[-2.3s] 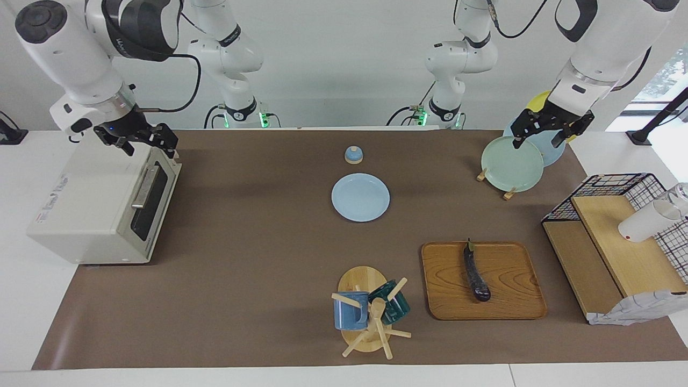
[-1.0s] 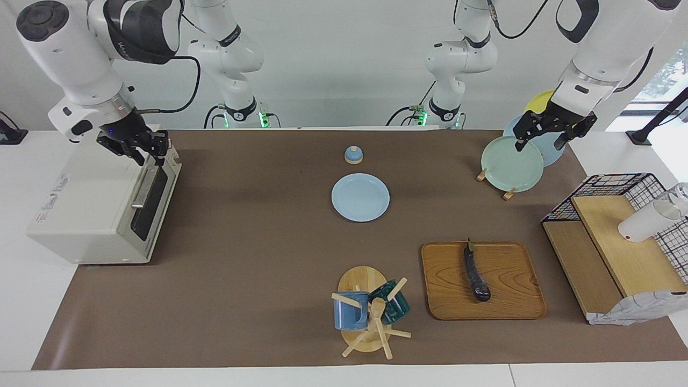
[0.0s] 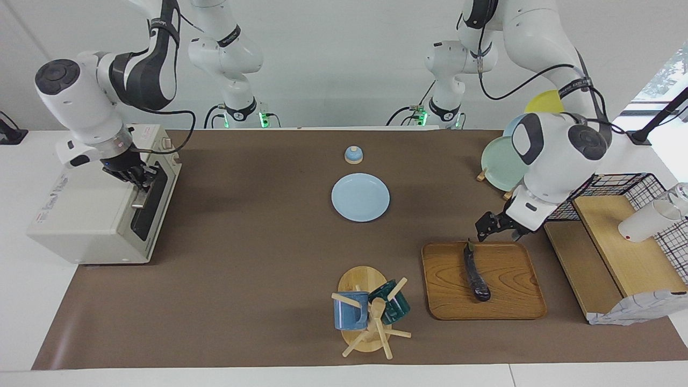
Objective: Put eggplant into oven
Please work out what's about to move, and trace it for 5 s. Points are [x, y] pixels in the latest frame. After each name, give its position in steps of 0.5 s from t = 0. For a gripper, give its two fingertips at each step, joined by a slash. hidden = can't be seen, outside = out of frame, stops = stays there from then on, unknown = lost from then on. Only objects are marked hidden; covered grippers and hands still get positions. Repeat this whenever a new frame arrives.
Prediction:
dark purple eggplant: [475, 274] [475, 274] [475, 274] [477, 276] [477, 273] [445, 234] [383, 194] [361, 190] [360, 194] stops
oven door with glass window: [152, 201] [152, 201] [152, 201] [164, 208] [178, 215] [186, 217] stops
robot's left gripper: [482, 242]/[514, 241] [466, 269]/[497, 269] [460, 270]/[491, 271] [465, 271]/[481, 272] [469, 271]/[478, 271] [452, 223]/[461, 223] [371, 189]/[380, 189] [355, 189]/[363, 189] [352, 193]/[360, 192] [360, 191]/[385, 190] [445, 180]/[478, 182]
robot's right gripper: [145, 189]/[146, 189] [144, 189]/[145, 189] [147, 190]/[148, 190] [187, 200]/[187, 200] [206, 214]/[206, 214] [217, 229]/[218, 229] [249, 227]/[250, 227] [257, 222]/[273, 224] [254, 219]/[271, 221] [258, 219]/[276, 221] [305, 205]/[323, 206]

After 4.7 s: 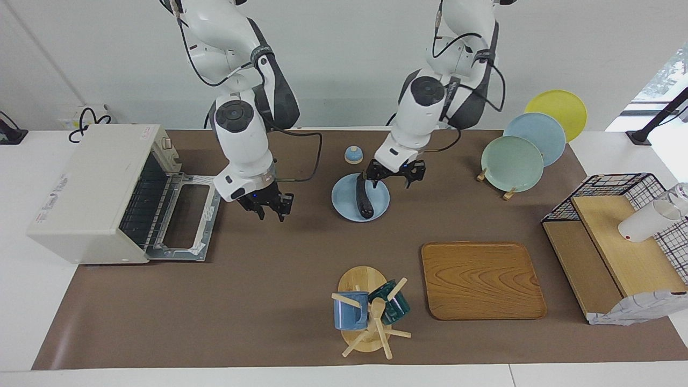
dark purple eggplant: [362, 197] [362, 197] [362, 197] [362, 197] [350, 201] [318, 204] [231, 207] [169, 207] [137, 206] [148, 202] [154, 200]
light blue plate: [360, 197] [360, 197] [360, 197] [360, 197] [354, 202] [330, 201] [243, 206] [181, 206] [148, 206] [153, 204] [155, 203]
robot's left gripper: [378, 187]/[408, 187] [467, 177]/[501, 179] [495, 157]/[530, 158] [507, 149]/[543, 149] [503, 154]/[540, 155] [502, 154]/[539, 154] [511, 153]/[547, 153] stops
robot's right gripper: [264, 217]/[282, 219] [334, 199]/[352, 201] [390, 201]/[407, 203] [379, 208]/[395, 209] [381, 207]/[383, 207] [362, 202]/[363, 202] [278, 208]/[279, 208] [212, 199]/[213, 199] [176, 204]/[177, 204] [179, 200]/[195, 202] [217, 203]/[219, 204]

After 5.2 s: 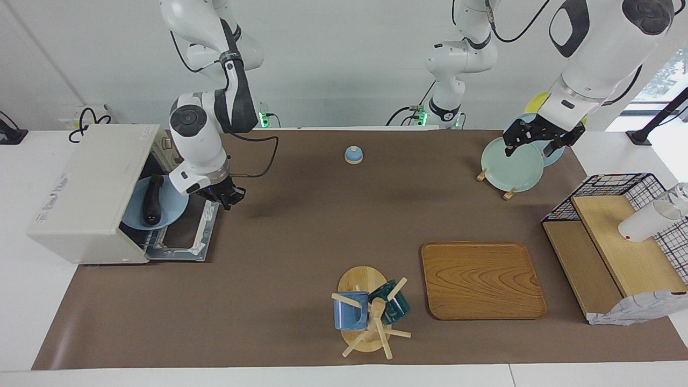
dark purple eggplant: [153, 200] [157, 200] [153, 200] [154, 200] [137, 200] [131, 201] hidden hidden hidden hidden hidden
light blue plate: [155, 202] [155, 202] [154, 202] [154, 202] [141, 201] [133, 201] [127, 201] stops
oven door with glass window: [187, 217] [187, 217] [187, 217] [186, 217] [173, 212] [158, 205] [154, 202] stops
robot's right gripper: [228, 208]/[228, 208] [229, 217]/[230, 217] [222, 218]/[222, 218] [218, 218]/[219, 218] [198, 204]/[198, 204] [162, 191]/[162, 191] [148, 188]/[148, 188] [137, 175]/[153, 175] [124, 156]/[163, 154] [138, 156]/[177, 154] [140, 150]/[178, 149]

